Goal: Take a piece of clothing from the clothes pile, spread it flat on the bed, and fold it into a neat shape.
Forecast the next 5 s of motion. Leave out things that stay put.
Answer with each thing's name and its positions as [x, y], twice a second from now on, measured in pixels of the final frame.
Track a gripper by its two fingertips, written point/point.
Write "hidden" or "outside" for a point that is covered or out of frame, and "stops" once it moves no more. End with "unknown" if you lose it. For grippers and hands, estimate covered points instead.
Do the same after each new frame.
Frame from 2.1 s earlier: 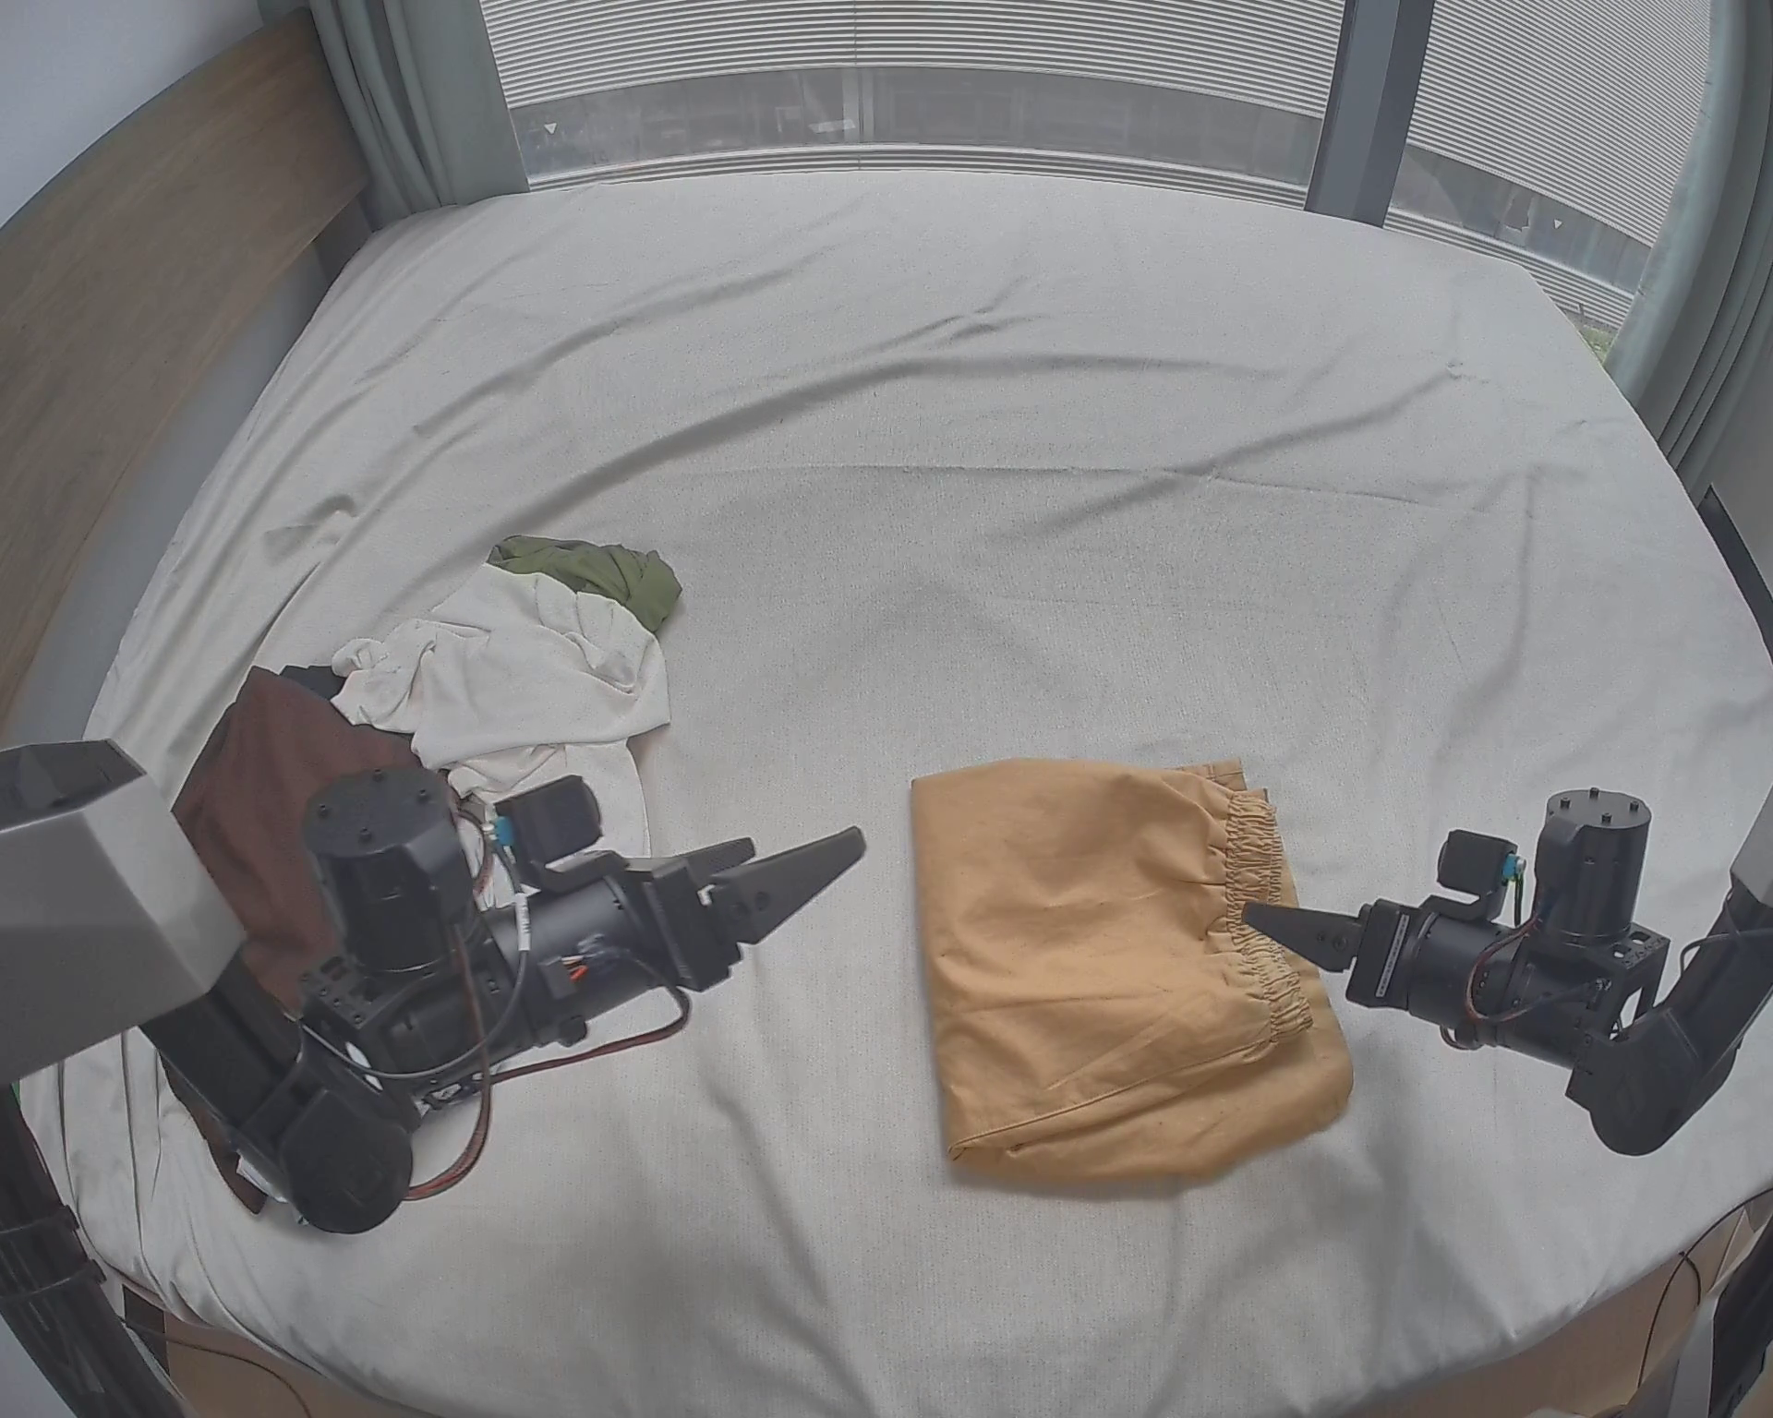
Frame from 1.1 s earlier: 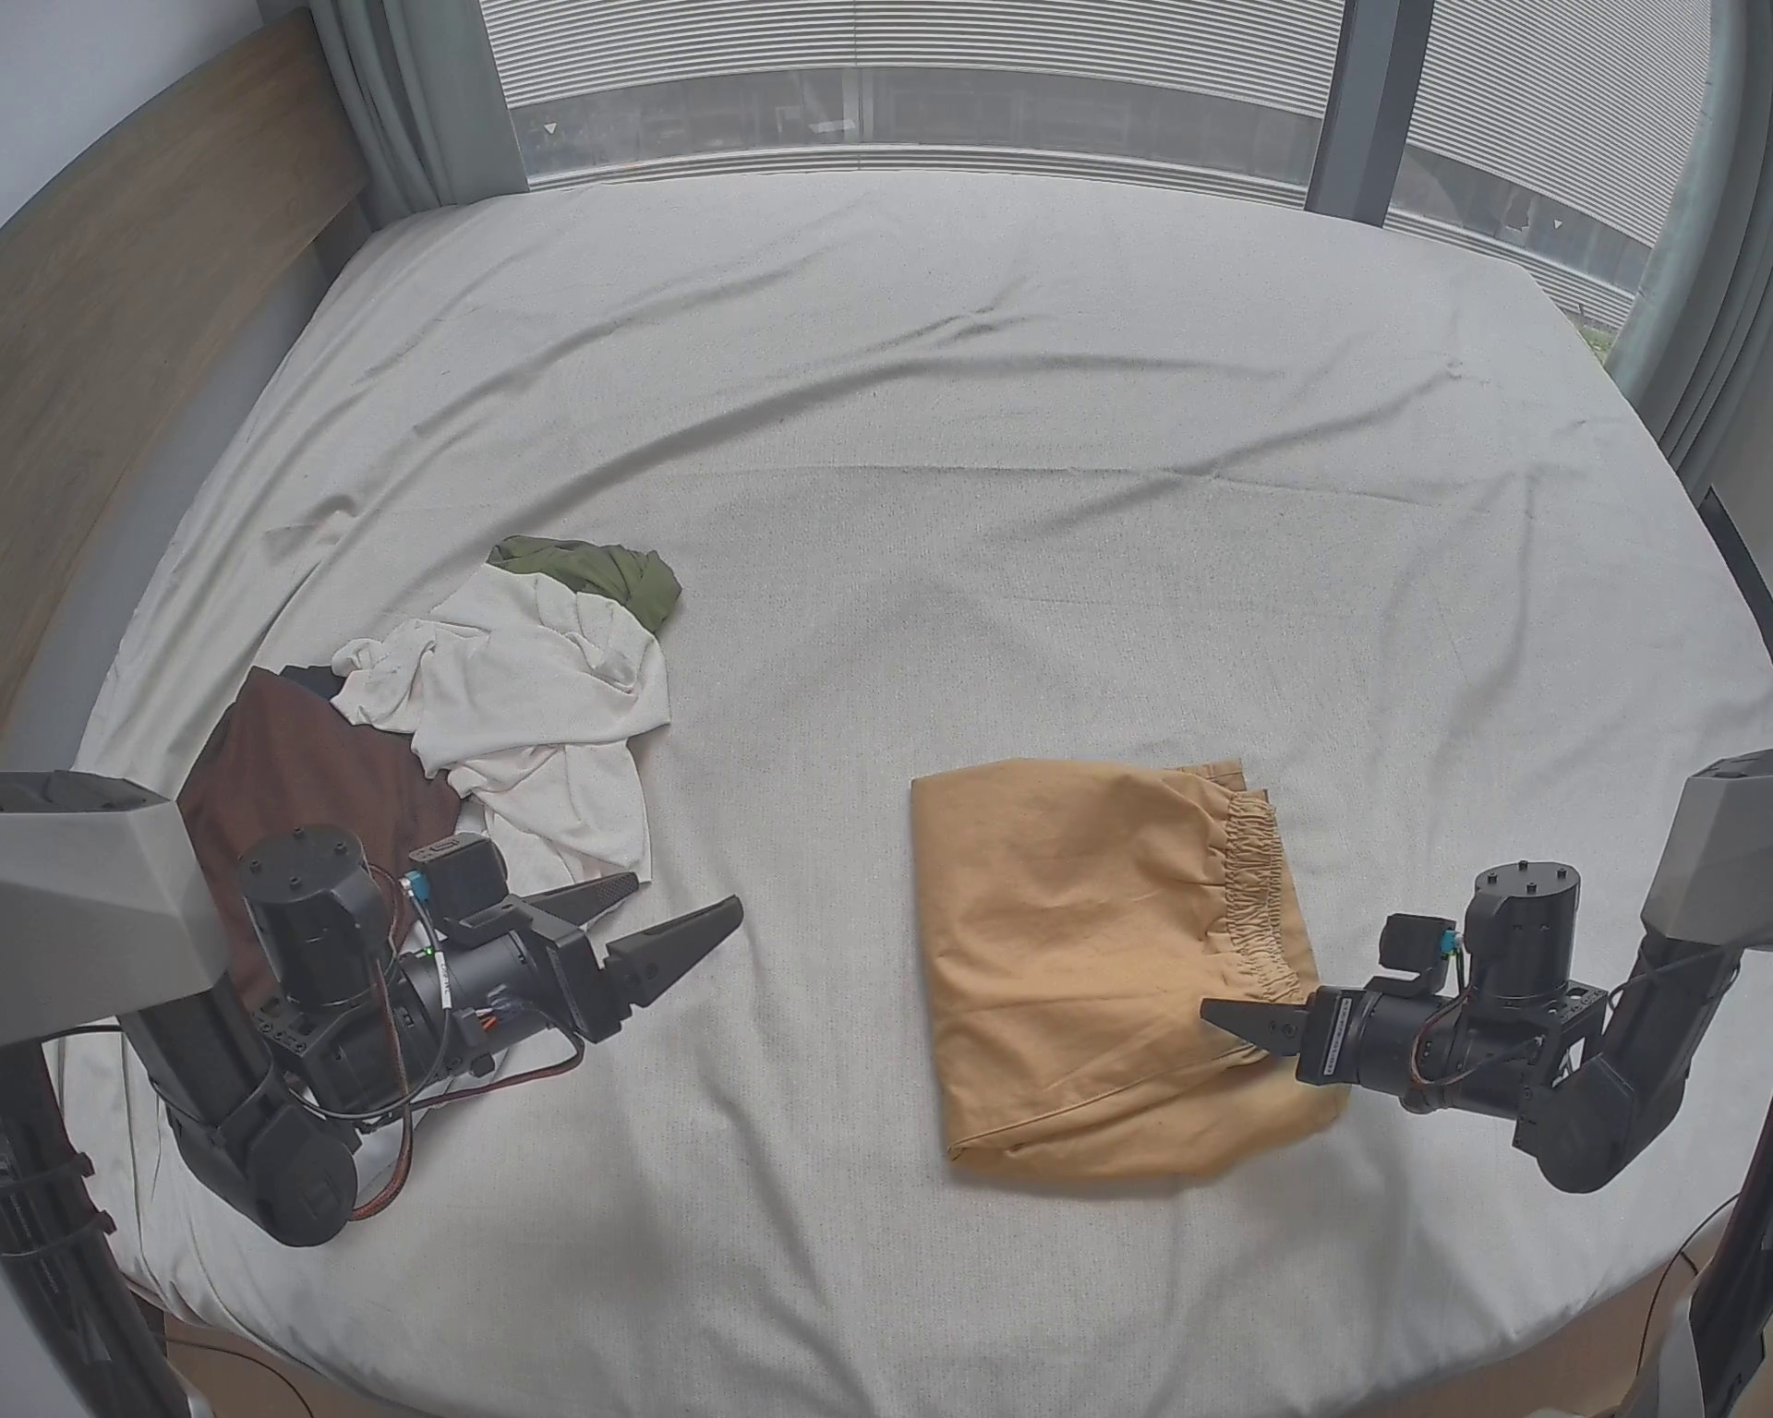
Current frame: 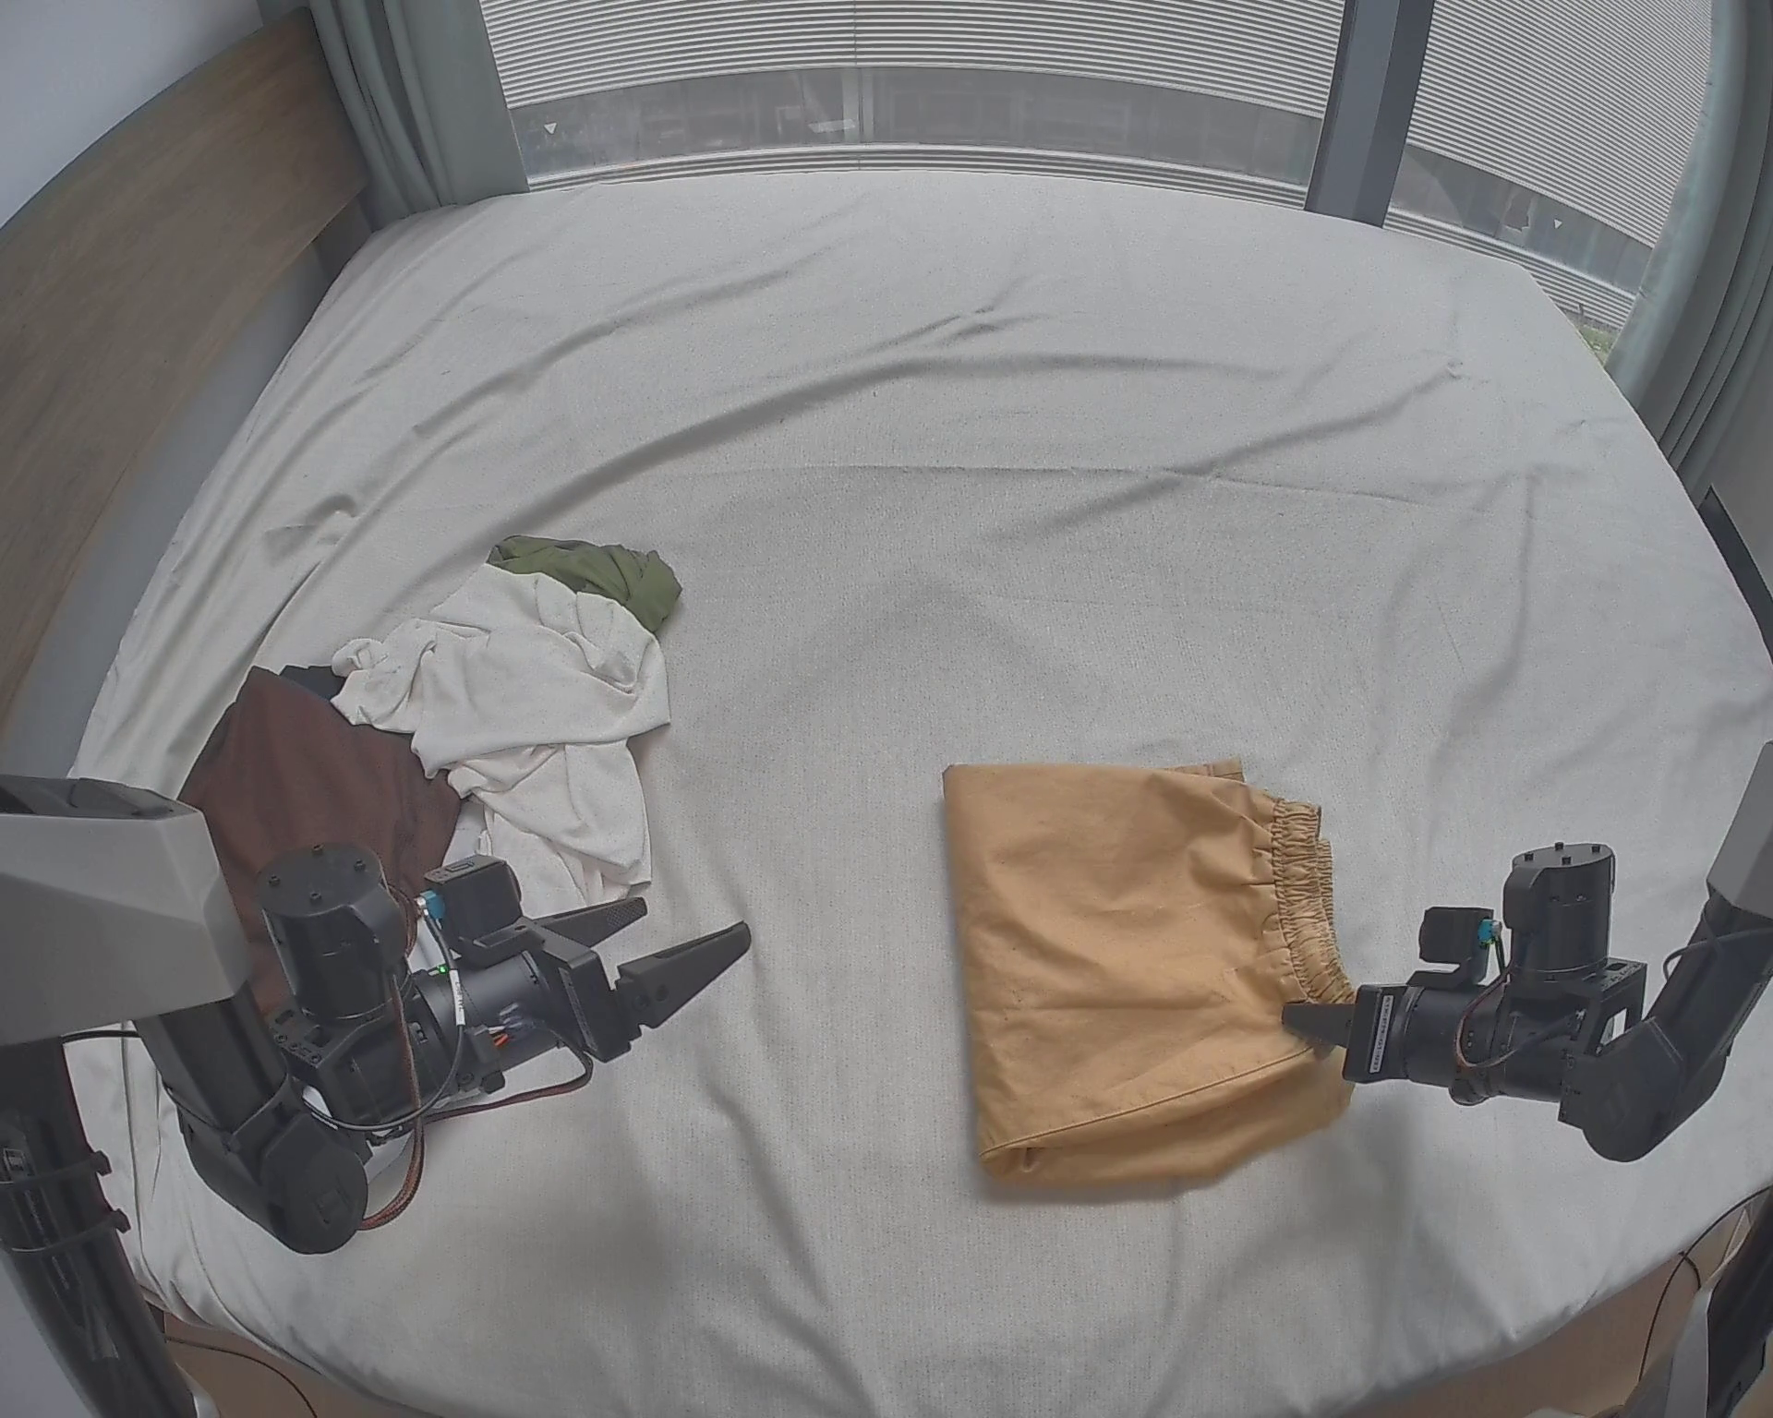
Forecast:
folded tan shorts: [1141, 972] [1141, 972] [1141, 972] [1136, 972] [1122, 967] [1085, 938] [1043, 868] [1011, 766] [979, 664] [947, 587] [942, 513]
robot's right gripper: [1286, 1004]/[1311, 1003] [1267, 1018]/[1356, 1014] [1221, 1048]/[1303, 1053] [1178, 1039]/[1257, 1048] [1187, 1037]/[1195, 1038] [1133, 945]/[1140, 945] [1080, 797]/[1088, 798] [1073, 658]/[1081, 661] [1036, 532]/[1044, 537] [990, 498]/[998, 503] [977, 421]/[984, 426]

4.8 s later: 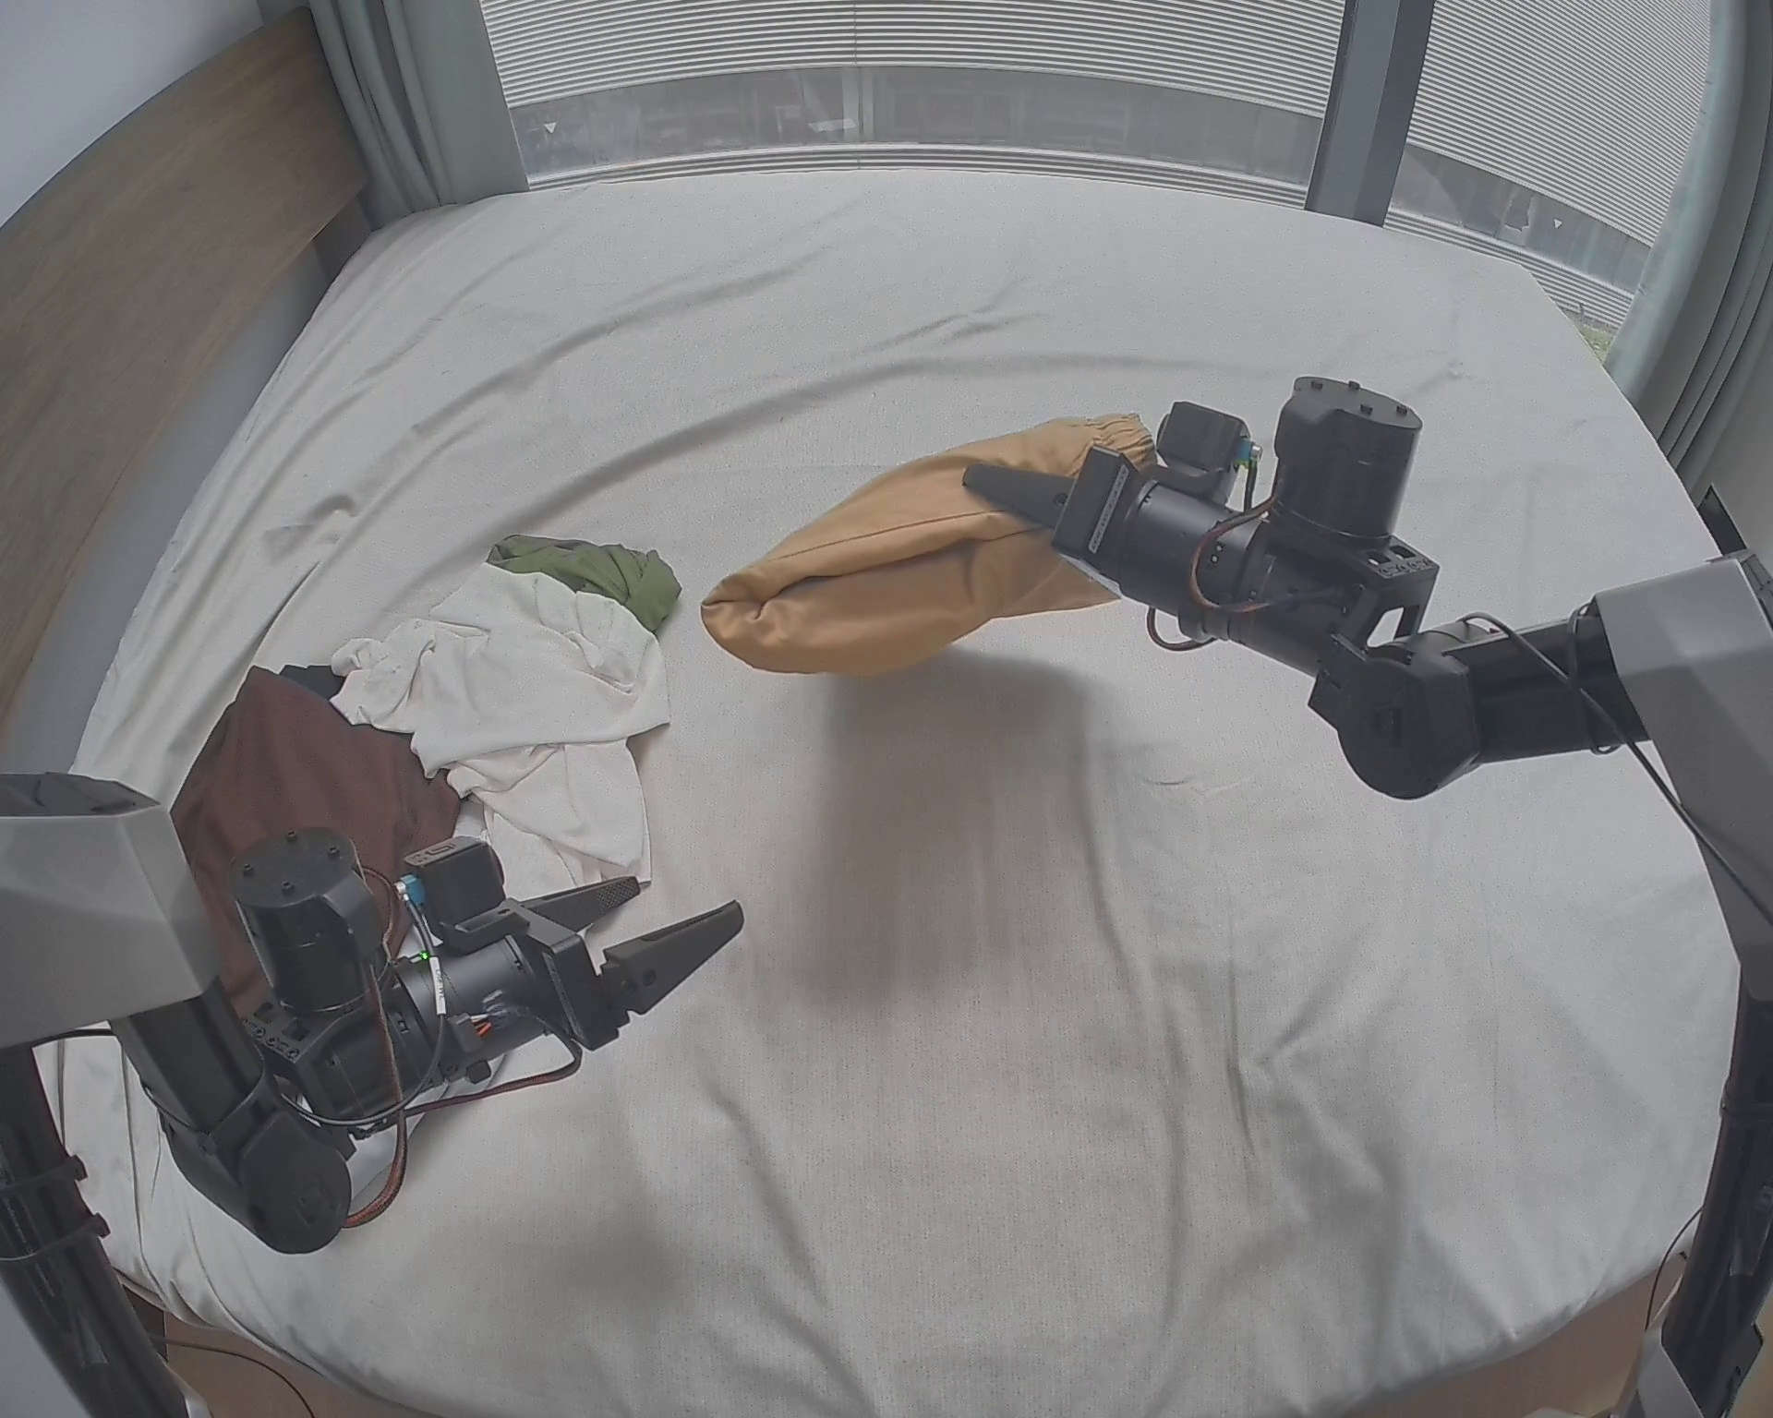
folded tan shorts: [931, 548] [958, 460] [950, 597] [952, 637] [960, 650] stops
robot's left gripper: [634, 883]/[734, 914] [635, 892]/[734, 923] [640, 905]/[738, 936] [639, 902]/[737, 931] [639, 893]/[737, 922] [624, 862]/[719, 891] [538, 877]/[628, 929] [446, 894]/[536, 984] [368, 1033]/[471, 1164] [278, 1200]/[371, 1371] [193, 1235]/[293, 1384]
robot's right gripper: [972, 455]/[980, 461] [1002, 387]/[1009, 393] [991, 543]/[998, 547] [1006, 662]/[1014, 665] [991, 696]/[1065, 716] [1037, 722]/[1136, 741] [1158, 772]/[1260, 769] [1415, 828]/[1477, 805] [1628, 906]/[1657, 867] [1731, 1104]/[1759, 1030] [1692, 1167]/[1750, 1109]

